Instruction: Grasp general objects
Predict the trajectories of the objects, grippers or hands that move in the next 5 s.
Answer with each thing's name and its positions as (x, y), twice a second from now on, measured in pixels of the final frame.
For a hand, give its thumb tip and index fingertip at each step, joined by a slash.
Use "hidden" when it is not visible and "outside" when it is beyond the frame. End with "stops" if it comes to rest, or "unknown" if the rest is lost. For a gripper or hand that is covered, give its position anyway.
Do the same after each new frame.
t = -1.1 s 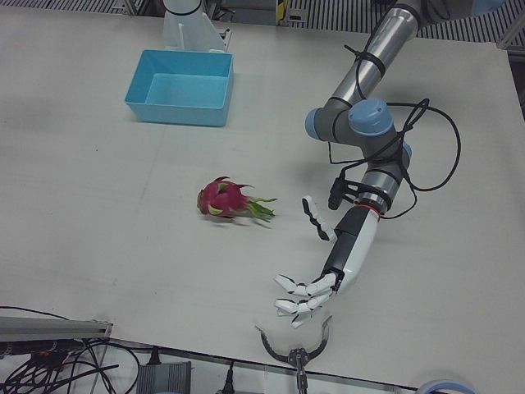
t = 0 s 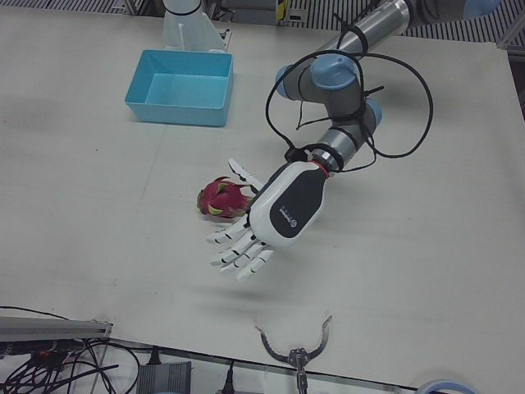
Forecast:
pink dragon fruit: (230, 200) (230, 200) (230, 200) (230, 200) (230, 200) (229, 199) (225, 196) (222, 193) (216, 187) (200, 170) (184, 143)
white five-fingered robot hand: (231, 161)/(208, 240) (231, 169)/(205, 235) (231, 177)/(202, 229) (231, 184)/(200, 225) (234, 186)/(204, 226) (234, 187)/(207, 228) (230, 182)/(206, 230) (225, 178)/(205, 232) (218, 171)/(201, 230) (200, 152)/(183, 211) (185, 125)/(163, 185)

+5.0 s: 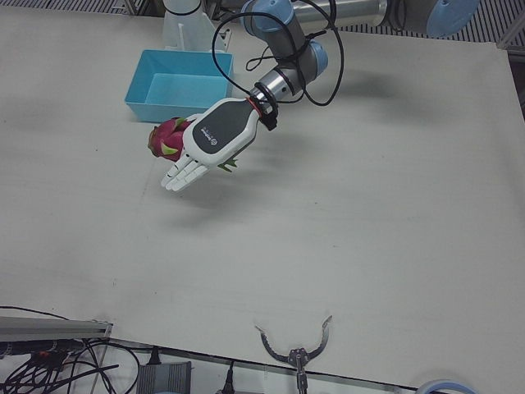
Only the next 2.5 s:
pink dragon fruit: (183, 142) (178, 110) (172, 78) (161, 53) (150, 49) (148, 54)
white five-fingered robot hand: (185, 124)/(162, 184) (178, 92)/(154, 145) (171, 61)/(145, 107) (160, 37)/(132, 77) (151, 34)/(116, 75) (151, 40)/(110, 84)

